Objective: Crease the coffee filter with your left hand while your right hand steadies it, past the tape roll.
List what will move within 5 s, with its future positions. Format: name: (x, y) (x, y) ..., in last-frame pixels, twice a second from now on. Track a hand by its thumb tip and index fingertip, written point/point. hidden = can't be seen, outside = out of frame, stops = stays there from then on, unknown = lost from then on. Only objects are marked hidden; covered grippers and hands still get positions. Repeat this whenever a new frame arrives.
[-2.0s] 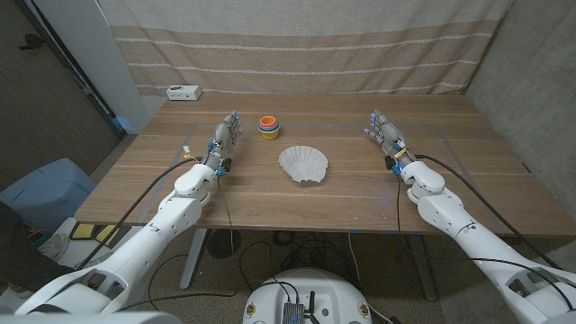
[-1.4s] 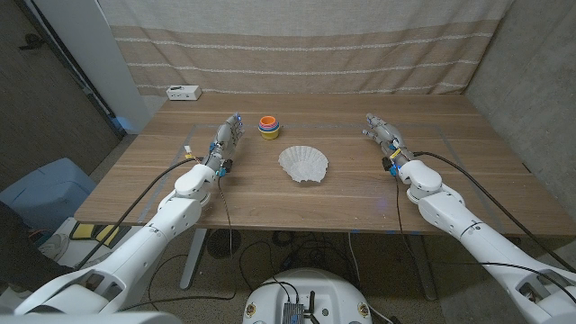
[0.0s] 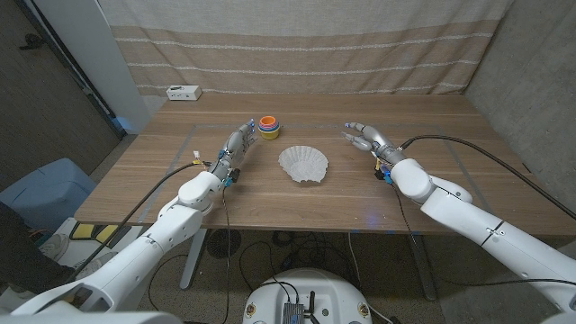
white paper coffee filter: (303, 164) (303, 164) (303, 164) (303, 164) (303, 164) (303, 164) (304, 162) (308, 160) (311, 159) (318, 161) (320, 162)
left robot hand: (249, 126)/(252, 120) (252, 130)/(256, 123) (256, 135)/(261, 128) (263, 138)/(268, 130) (271, 134)/(277, 127) (272, 134)/(278, 126) (271, 136)/(276, 128) (277, 137)/(282, 130) (292, 135)/(297, 127) (304, 133)/(311, 124) (313, 136)/(319, 127)
right robot hand: (343, 133)/(346, 124) (335, 141)/(337, 131) (327, 152)/(329, 140) (323, 157)/(325, 146) (318, 164)/(319, 151) (315, 172)/(314, 159) (315, 176)/(315, 164) (317, 175)/(317, 164) (318, 174)/(318, 162) (321, 174)/(318, 162) (323, 173)/(322, 163)

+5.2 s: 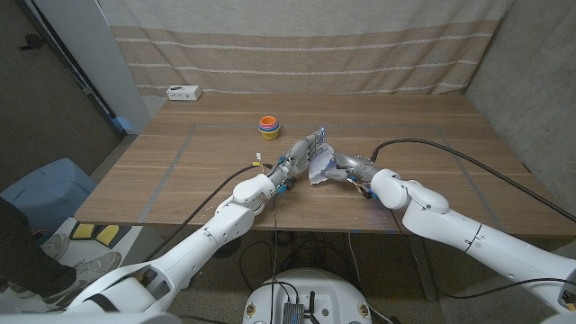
left robot hand: (317, 137)/(322, 129) (320, 136)/(327, 128) (322, 138)/(328, 131) (324, 139)/(331, 133) (326, 139)/(334, 133) (327, 140)/(335, 134) (327, 139)/(335, 133) (327, 137)/(336, 130) (331, 128)/(341, 121) (326, 125)/(337, 122) (319, 124)/(331, 125)
right robot hand: (324, 173)/(323, 163) (324, 173)/(325, 163) (336, 163)/(338, 152) (353, 150)/(352, 141) (354, 149)/(353, 142) (346, 157)/(346, 150) (340, 165)/(340, 157) (335, 172)/(334, 164) (333, 174)/(333, 167) stops

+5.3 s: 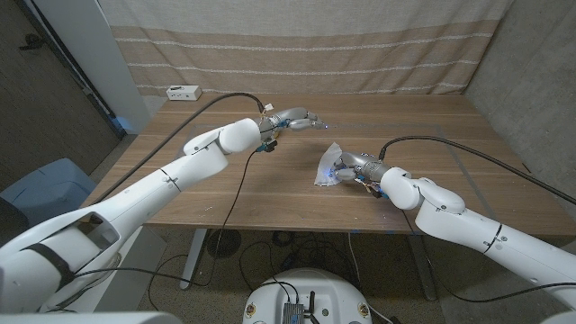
left robot hand: (314, 123)/(327, 127) (317, 129)/(326, 135) (320, 135)/(325, 142) (321, 144)/(328, 152) (323, 155)/(332, 162) (324, 160)/(332, 168) (327, 162)/(331, 171) (330, 158)/(339, 163) (339, 146)/(346, 152) (338, 140)/(344, 148) (334, 137)/(340, 145)

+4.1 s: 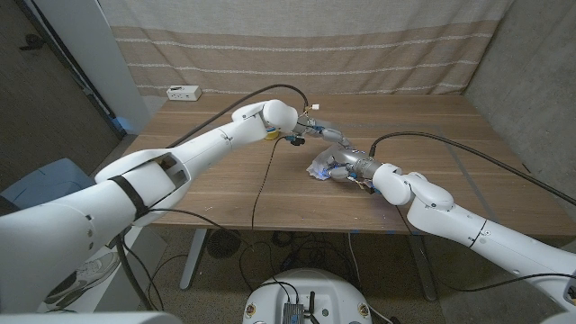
left robot hand: (341, 143)/(347, 150) (337, 140)/(343, 148) (333, 136)/(339, 145) (327, 139)/(333, 148) (319, 150)/(322, 160) (313, 154)/(318, 164) (309, 159)/(318, 168) (306, 166)/(315, 172) (304, 171)/(311, 175) (305, 171)/(311, 174) (319, 156)/(321, 167)

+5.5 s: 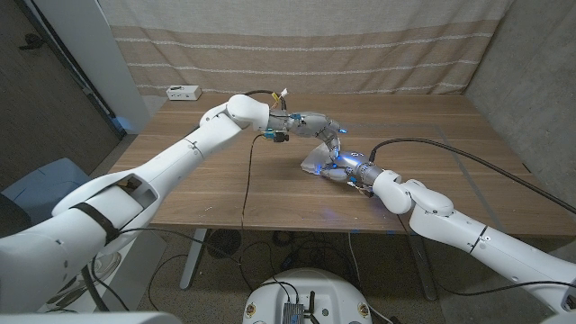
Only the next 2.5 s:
left robot hand: (340, 131)/(337, 155) (338, 107)/(347, 124) (331, 99)/(346, 103) (320, 92)/(335, 87) (311, 93)/(322, 82) (294, 92)/(304, 80)
right robot hand: (320, 171)/(318, 167) (321, 168)/(314, 164) (323, 160)/(316, 148) (318, 147)/(320, 134) (326, 136)/(327, 125) (333, 124)/(334, 115)

